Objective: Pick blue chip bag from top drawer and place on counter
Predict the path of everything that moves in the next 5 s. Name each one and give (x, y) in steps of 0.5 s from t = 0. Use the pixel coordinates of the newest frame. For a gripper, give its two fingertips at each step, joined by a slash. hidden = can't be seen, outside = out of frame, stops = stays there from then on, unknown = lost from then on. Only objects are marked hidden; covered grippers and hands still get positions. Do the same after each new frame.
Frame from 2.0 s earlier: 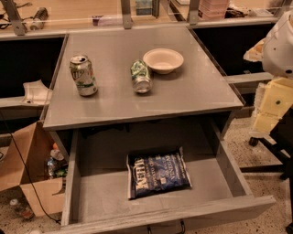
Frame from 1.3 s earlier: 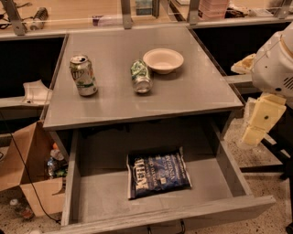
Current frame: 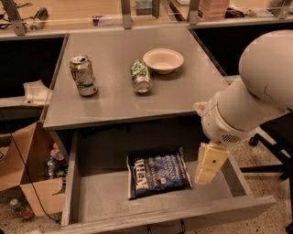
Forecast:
blue chip bag: (158, 174) (158, 174) (158, 174) (158, 174) (158, 174) (158, 174) (158, 174) (158, 174) (158, 174) (158, 176) (158, 185)
robot gripper: (201, 182)/(194, 106) (191, 187)/(188, 117) (185, 192)/(182, 124) (180, 197)/(177, 130) (173, 195)/(170, 132) (166, 194)/(164, 134) (157, 198)/(157, 142) (155, 196)/(155, 141) (152, 201)/(152, 149) (151, 199)/(151, 152) (148, 190)/(148, 161)

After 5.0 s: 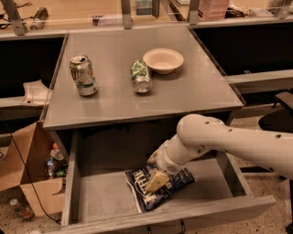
blue chip bag: (158, 185) (158, 182) (158, 181) (161, 178) (168, 170) (183, 164) (198, 163) (204, 155) (217, 143) (230, 127) (232, 118)
robot gripper: (148, 190)/(148, 161) (147, 182)/(147, 168) (147, 179)/(147, 168) (149, 176)/(150, 166) (156, 168)/(156, 159) (169, 161)/(170, 152) (181, 158)/(182, 149) (186, 150)/(188, 141) (197, 138)/(198, 128) (207, 122)/(209, 113) (209, 113)/(211, 104)

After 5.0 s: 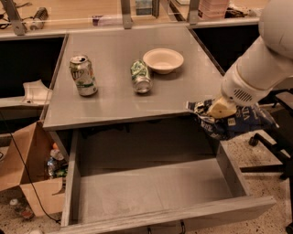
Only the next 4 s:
blue chip bag: (232, 118) (230, 91) (232, 91) (216, 89) (206, 87) (198, 86) (196, 86) (195, 87) (194, 92)
robot gripper: (209, 113)/(211, 104) (209, 86)/(210, 77) (210, 86)/(212, 77) (199, 85)/(201, 76) (191, 83)/(192, 74) (184, 83)/(185, 73) (182, 82)/(183, 73) (181, 88)/(185, 69) (182, 99)/(190, 60)

